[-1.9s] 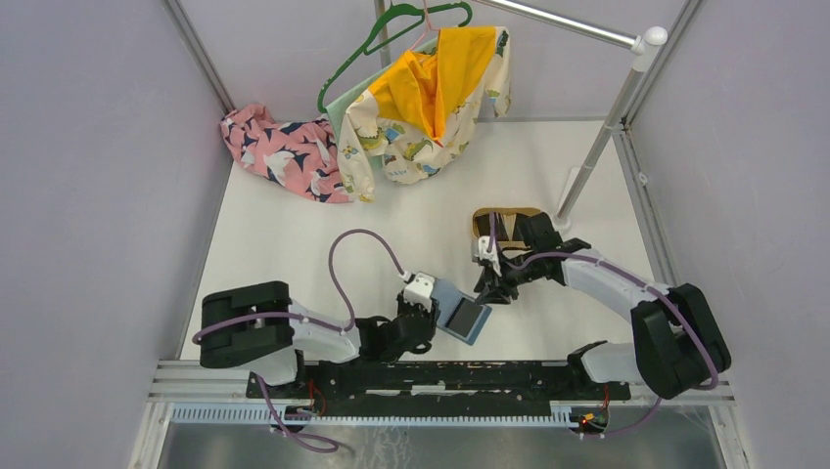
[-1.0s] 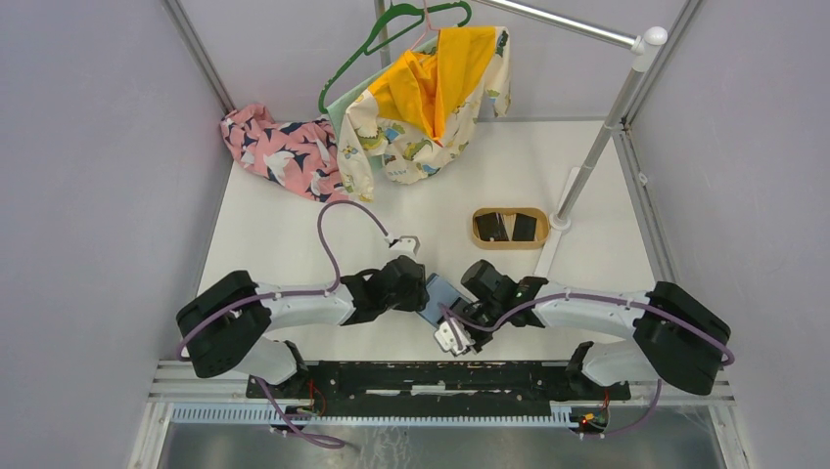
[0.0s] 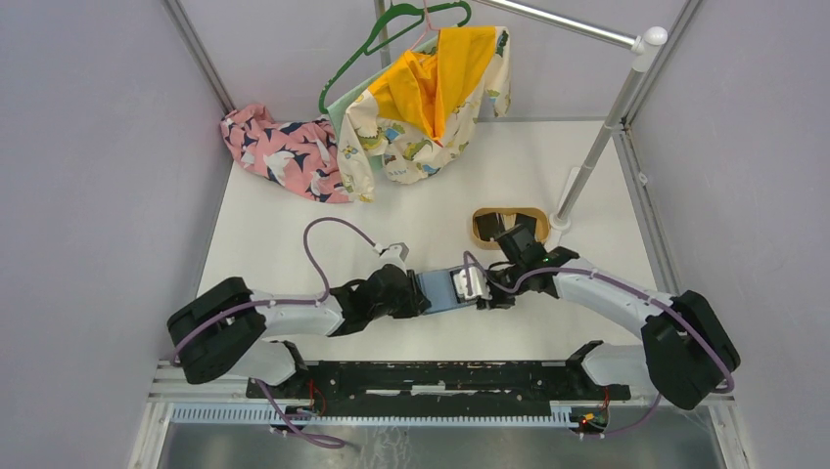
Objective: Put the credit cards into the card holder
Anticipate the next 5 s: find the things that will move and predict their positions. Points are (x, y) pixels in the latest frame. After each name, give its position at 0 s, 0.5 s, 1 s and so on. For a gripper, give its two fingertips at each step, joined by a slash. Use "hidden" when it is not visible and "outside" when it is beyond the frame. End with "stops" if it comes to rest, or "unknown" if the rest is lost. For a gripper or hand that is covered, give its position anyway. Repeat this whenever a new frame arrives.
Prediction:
robot's left gripper: (422, 302)/(429, 302) (393, 272)/(418, 276) (414, 235)/(441, 242) (407, 223)/(435, 233) (402, 225)/(429, 236) (405, 228)/(431, 239) stops
robot's right gripper: (477, 307)/(474, 297) (489, 257)/(488, 244) (487, 238)/(496, 219) (484, 230)/(508, 213) (486, 223)/(507, 218) (484, 227)/(502, 225) (475, 226)/(489, 226) (470, 226)/(479, 227) (467, 232)/(477, 233) (469, 231)/(478, 233) (473, 228)/(479, 230)

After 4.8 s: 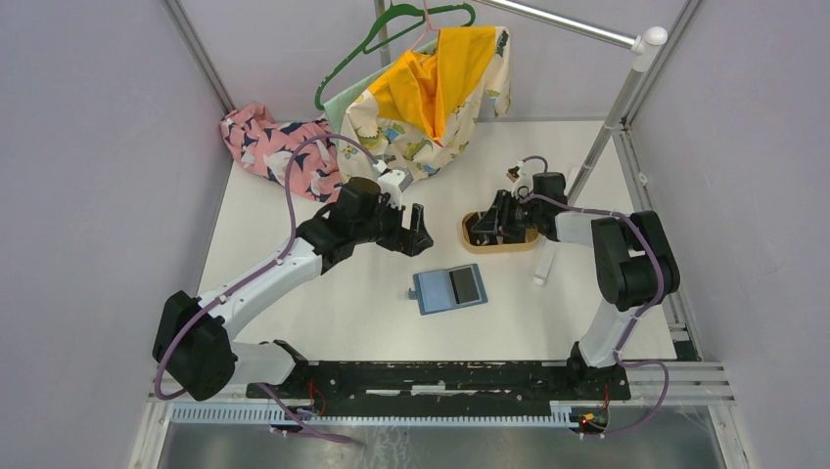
black credit card: (490, 231) (492, 229) (493, 229) (495, 227) (496, 227) (499, 224) (498, 215) (484, 241) (464, 266) stops
robot's left gripper: (405, 231)/(431, 242) (405, 231)/(431, 242) (405, 231)/(431, 242) (405, 231)/(431, 242) (405, 231)/(431, 242) (405, 231)/(431, 242) (405, 230)/(431, 241) (406, 234)/(426, 245) (430, 266)/(447, 289) (454, 266)/(466, 285) (464, 275)/(471, 286)
robot's right gripper: (473, 229)/(479, 230) (478, 227)/(484, 229) (483, 228)/(488, 229) (486, 227)/(490, 228) (490, 227)/(493, 228) (499, 224)/(499, 224) (502, 215)/(502, 215) (483, 227)/(483, 227) (465, 266)/(465, 266) stops

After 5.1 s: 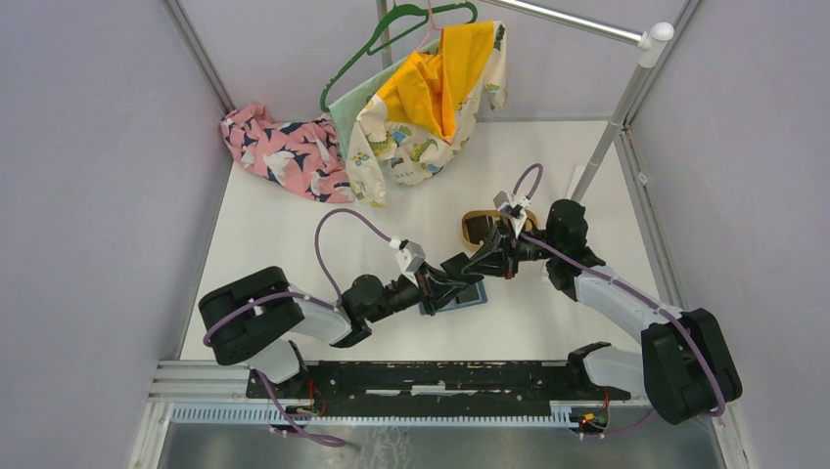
black credit card: (459, 269) (455, 279) (451, 289) (450, 294) (460, 283) (460, 285) (461, 284) (463, 290) (460, 296) (460, 289) (455, 289)
robot's left gripper: (468, 279)/(469, 281) (456, 286)/(456, 286) (445, 305)/(445, 305) (441, 302)/(442, 305) (393, 274)/(420, 287) (387, 298)/(412, 296) (411, 294)/(411, 294) (399, 300)/(399, 300) (389, 289)/(404, 292) (393, 282)/(396, 282) (390, 269)/(403, 270)
robot's right gripper: (461, 269)/(461, 269) (467, 277)/(460, 243) (464, 294)/(458, 277) (455, 290)/(455, 290) (467, 273)/(467, 273) (466, 274)/(466, 274) (467, 274)/(467, 274) (470, 284)/(470, 284) (468, 285)/(468, 285) stops

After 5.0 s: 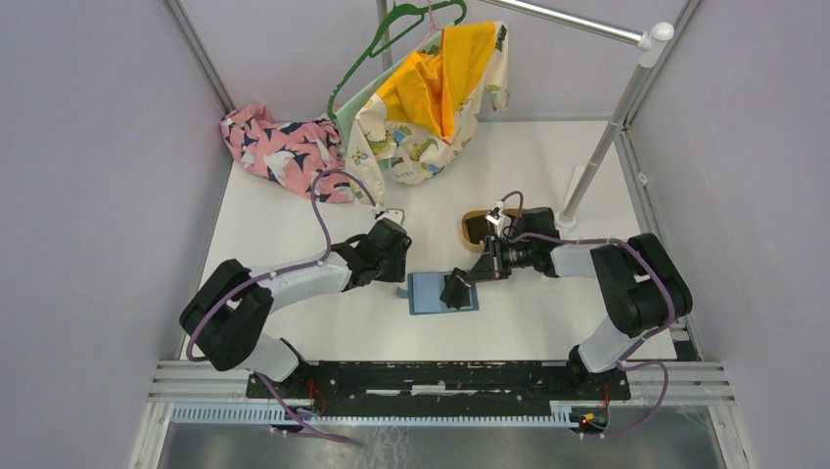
black credit card: (455, 289) (450, 292) (448, 294) (449, 293) (448, 293) (446, 295) (444, 296) (441, 302) (437, 300) (434, 299) (431, 297)
robot's left gripper: (390, 269)/(403, 271) (392, 273)/(409, 275) (399, 282)/(410, 284) (407, 279)/(412, 279) (408, 278)/(413, 279) (408, 278)/(413, 279) (400, 277)/(414, 279) (390, 293)/(403, 295) (396, 298)/(409, 299) (401, 295)/(414, 297) (400, 289)/(418, 292)
robot's right gripper: (465, 279)/(465, 279) (460, 283)/(460, 283) (455, 286)/(455, 286) (459, 283)/(459, 283) (460, 281)/(460, 281) (454, 281)/(454, 281) (453, 284)/(453, 284) (450, 292)/(450, 292) (446, 291)/(446, 291) (444, 288)/(444, 288) (438, 286)/(440, 286)

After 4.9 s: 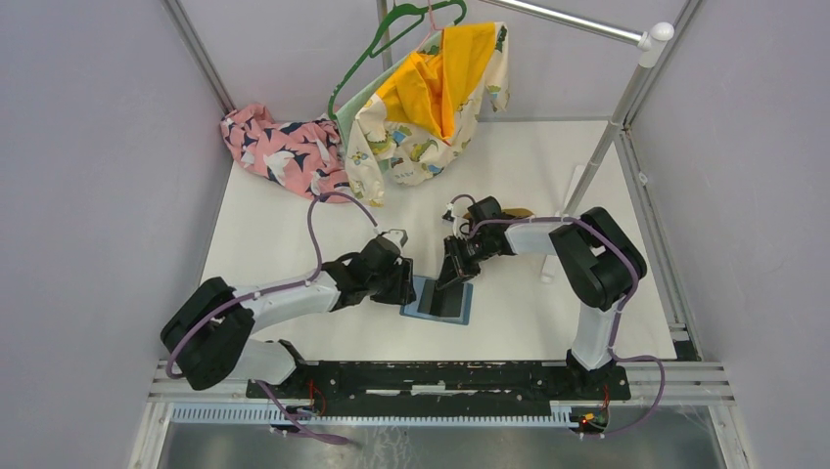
robot's left gripper: (398, 294)/(414, 296) (443, 296)/(450, 299) (455, 292)/(457, 293) (444, 292)/(453, 295) (436, 290)/(452, 294) (430, 285)/(448, 292) (420, 281)/(434, 285) (400, 276)/(422, 281) (408, 268)/(432, 277) (411, 274)/(434, 282) (411, 272)/(428, 276)
robot's right gripper: (438, 286)/(440, 286) (438, 286)/(440, 286) (438, 286)/(440, 286) (437, 286)/(440, 285) (434, 282)/(440, 282) (436, 284)/(442, 282) (442, 282)/(447, 279) (456, 251)/(458, 241) (458, 284)/(452, 265) (453, 286)/(450, 277) (445, 300)/(443, 297)

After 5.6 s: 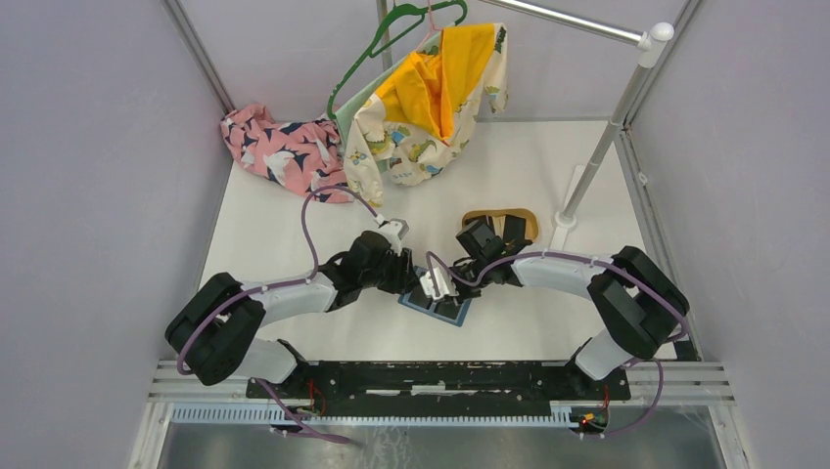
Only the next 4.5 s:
blue card holder: (438, 297) (438, 293) (442, 279) stops
robot's right gripper: (444, 300)/(442, 296) (434, 334)/(432, 331) (449, 305)/(447, 302) (446, 282)/(446, 278) (441, 277)/(441, 274) stops

